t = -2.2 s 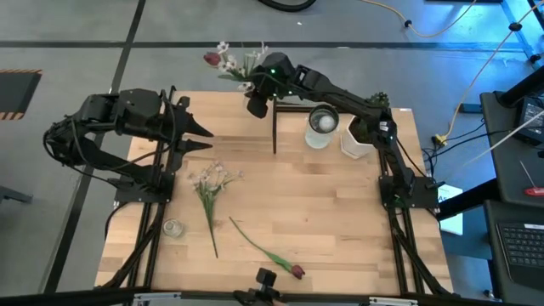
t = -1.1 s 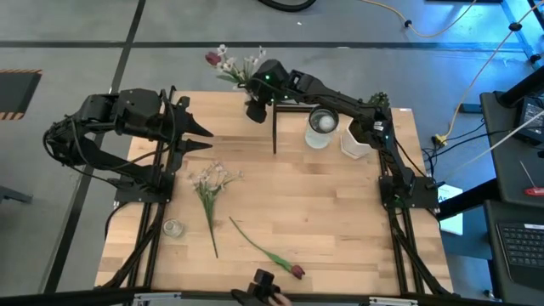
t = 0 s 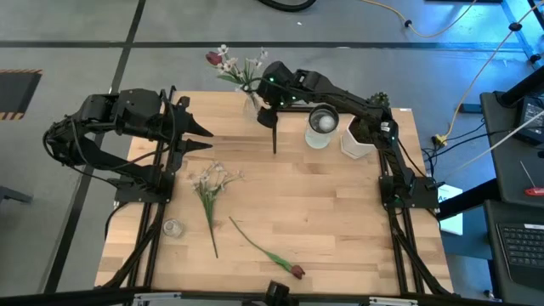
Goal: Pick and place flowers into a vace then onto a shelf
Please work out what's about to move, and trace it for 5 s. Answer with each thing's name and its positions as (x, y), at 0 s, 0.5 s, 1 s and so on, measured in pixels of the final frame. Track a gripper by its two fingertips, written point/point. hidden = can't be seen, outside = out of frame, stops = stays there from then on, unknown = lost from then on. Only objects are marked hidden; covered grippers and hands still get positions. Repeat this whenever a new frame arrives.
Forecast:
robot's left gripper: (213, 137)/(212, 146) (213, 137)/(212, 146) (225, 152)/(224, 160) (236, 170)/(234, 178) (229, 177)/(233, 183) (214, 192)/(220, 197) (209, 199)/(216, 201) (205, 200)/(212, 202) (201, 203)/(211, 206) (202, 205)/(213, 207) (202, 208)/(212, 209)
robot's right gripper: (257, 116)/(263, 103) (268, 154)/(270, 137) (262, 195)/(261, 176) (292, 196)/(290, 178) (314, 188)/(312, 170) (315, 188)/(313, 170) (313, 180)/(312, 162) stops

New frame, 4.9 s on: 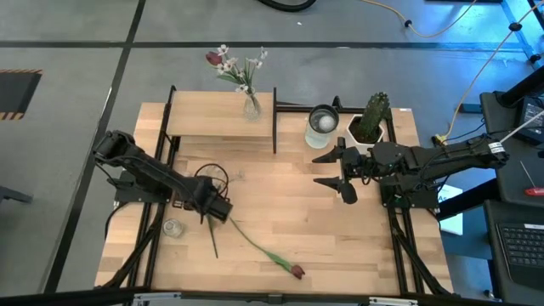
white flower sprig: (212, 199) (210, 199) (210, 199) (218, 195) (228, 181) (195, 187) (161, 189) (142, 193) (144, 201) (155, 210) (165, 216)
robot's left gripper: (199, 205)/(210, 206) (202, 211)/(212, 211) (203, 211)/(211, 211) (210, 207)/(210, 208) (225, 194)/(225, 194) (194, 201)/(194, 201) (173, 203)/(172, 203) (160, 209)/(160, 209) (165, 213)/(165, 213) (169, 213)/(169, 213) (175, 222)/(175, 222)
robot's right gripper: (313, 180)/(312, 161) (313, 180)/(312, 161) (313, 180)/(312, 161) (313, 180)/(312, 162) (312, 174)/(312, 156) (305, 168)/(305, 152) (288, 171)/(289, 156) stops

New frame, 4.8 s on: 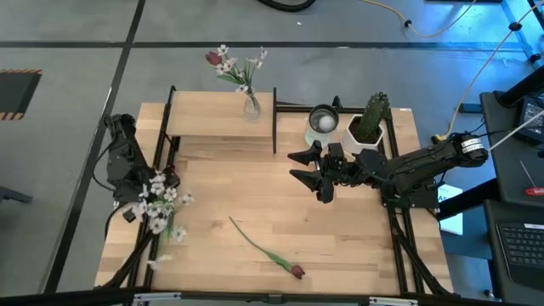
white flower sprig: (162, 214) (170, 218) (172, 221) (175, 222) (178, 221) (178, 214) (185, 211) (188, 210) (187, 208) stops
robot's left gripper: (173, 220)/(173, 220) (177, 224)/(177, 224) (181, 228)/(181, 228) (183, 227)/(178, 230) (186, 217)/(179, 224) (173, 217)/(166, 222) (167, 200)/(165, 204) (163, 177)/(163, 177) (160, 169)/(160, 169) (163, 127)/(163, 127) (161, 107)/(161, 107)
robot's right gripper: (290, 171)/(288, 156) (290, 170)/(288, 155) (290, 170)/(288, 155) (290, 170)/(288, 155) (290, 170)/(288, 156) (291, 177)/(288, 162) (286, 187)/(285, 173) stops

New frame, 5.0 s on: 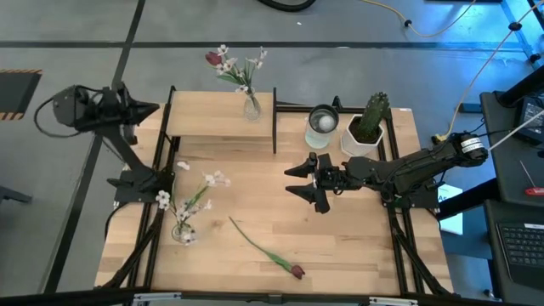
robot's left gripper: (161, 107)/(161, 107) (147, 128)/(147, 128) (144, 147)/(144, 147) (159, 153)/(159, 153) (160, 152)/(160, 152) (160, 152)/(160, 152) (160, 152)/(160, 153) (160, 152)/(160, 153) (160, 153)/(160, 153) (168, 155)/(168, 155) (168, 155)/(168, 155)
robot's right gripper: (286, 188)/(285, 173) (285, 188)/(284, 173) (279, 195)/(279, 181) (281, 216)/(282, 200) (283, 256)/(288, 240) (283, 273)/(288, 256) (277, 281)/(282, 266) (285, 274)/(291, 261) (287, 272)/(291, 262) (287, 271)/(291, 262) (288, 270)/(290, 266)

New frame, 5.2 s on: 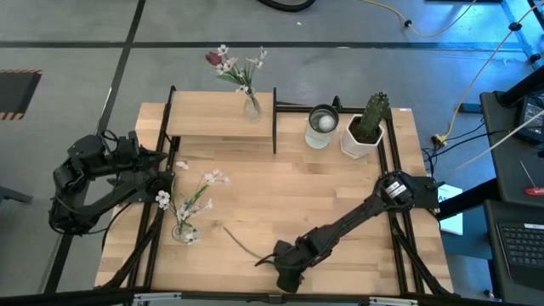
red tulip: (267, 258) (267, 250) (267, 246) (270, 248) (269, 235) (251, 189) (236, 166) (233, 157) (232, 157) (232, 160) (231, 162)
robot's left gripper: (168, 155)/(168, 155) (162, 154)/(162, 154) (159, 154)/(159, 154) (159, 160)/(159, 160) (167, 159)/(164, 166) (188, 144)/(182, 154) (201, 136)/(199, 147) (212, 127)/(213, 137) (211, 140)/(211, 151) (223, 138)/(224, 148) (224, 143)/(224, 144)
robot's right gripper: (287, 273)/(288, 272) (285, 262)/(285, 261) (289, 259)/(289, 258) (290, 259)/(290, 259) (293, 245)/(293, 245) (273, 203)/(273, 202) (248, 184)/(248, 184) (242, 175)/(242, 175) (241, 172)/(242, 172) (240, 175)/(240, 175) (237, 178)/(238, 178)

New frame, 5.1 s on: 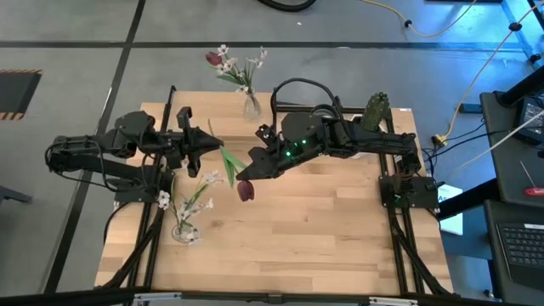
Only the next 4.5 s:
red tulip: (231, 162) (223, 158) (210, 150) (154, 153) (120, 165) (123, 179) (116, 187) (117, 200) (123, 205) (130, 208)
robot's left gripper: (224, 144)/(224, 144) (219, 144)/(219, 144) (209, 144)/(209, 144) (158, 154)/(158, 155) (131, 173)/(130, 173) (136, 184)/(136, 184) (139, 189)/(139, 189) (132, 202)/(132, 202) (138, 206)/(138, 207) (146, 209)/(146, 209)
robot's right gripper: (236, 178)/(237, 178) (234, 179)/(237, 175) (238, 179)/(237, 169) (253, 177)/(255, 161) (250, 186)/(252, 169) (234, 204)/(234, 185) (226, 205)/(229, 185) (213, 213)/(216, 194) (194, 221)/(196, 201) (193, 221)/(196, 201)

